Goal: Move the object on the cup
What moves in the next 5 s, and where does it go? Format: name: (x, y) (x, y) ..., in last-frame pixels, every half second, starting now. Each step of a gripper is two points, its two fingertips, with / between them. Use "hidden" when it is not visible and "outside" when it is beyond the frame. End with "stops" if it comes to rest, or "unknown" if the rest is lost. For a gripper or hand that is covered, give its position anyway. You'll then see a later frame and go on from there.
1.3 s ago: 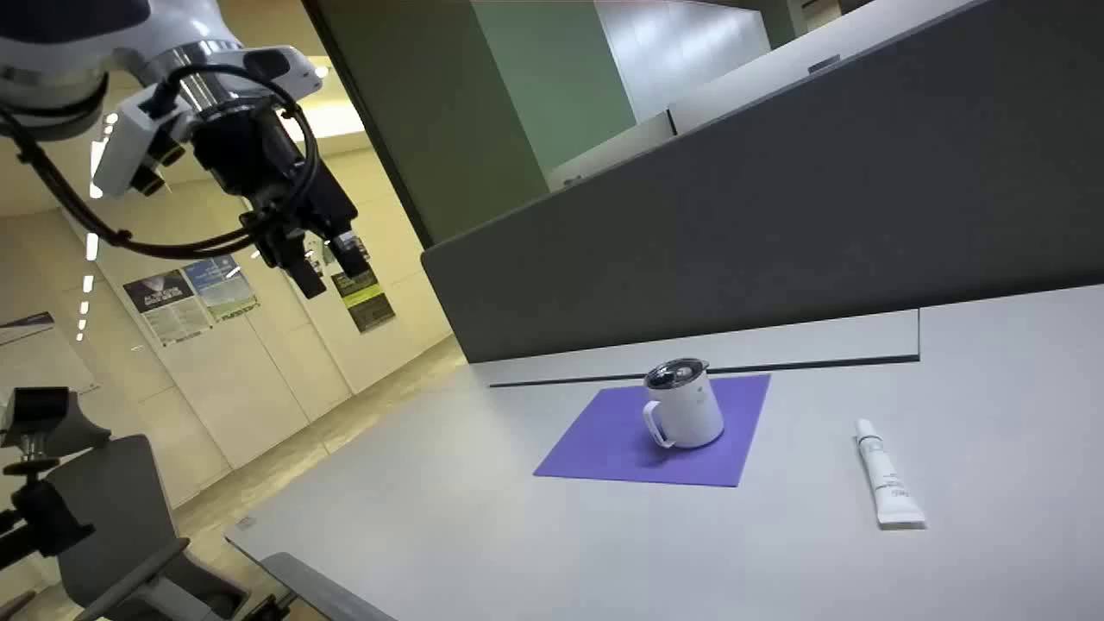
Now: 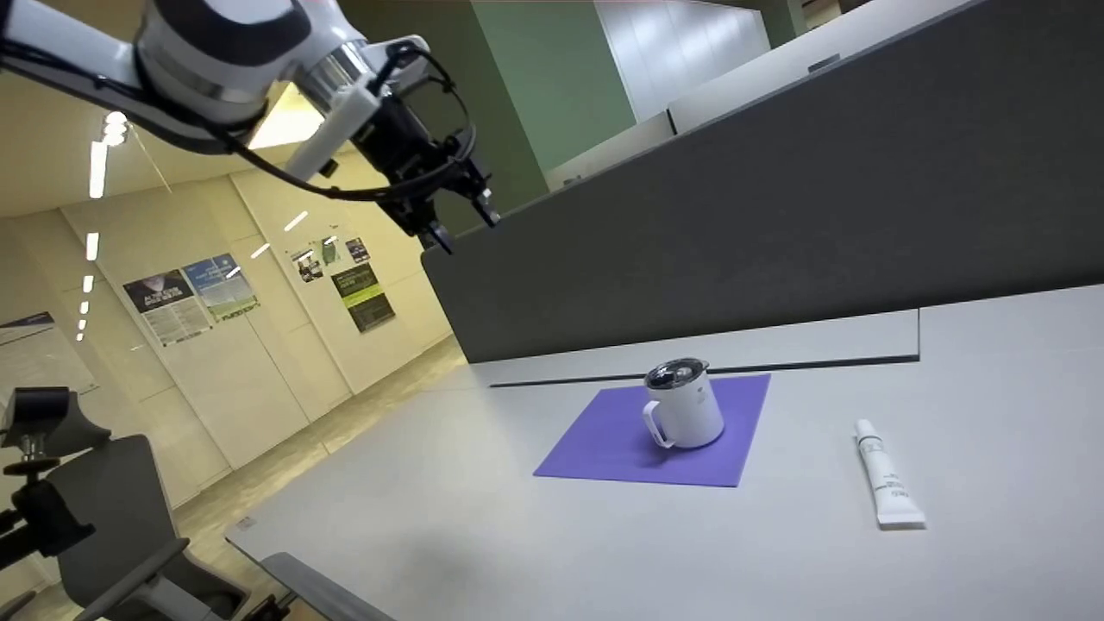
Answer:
black two-finger gripper: (448, 252)/(495, 224) (556, 265)/(577, 252) (625, 274)/(631, 271) (635, 289)/(642, 286) (645, 324)/(652, 321) (656, 359)/(663, 357) (664, 379)/(671, 377) (668, 377)/(675, 376) (667, 367)/(679, 364) (654, 332)/(682, 326) (640, 298)/(685, 288)

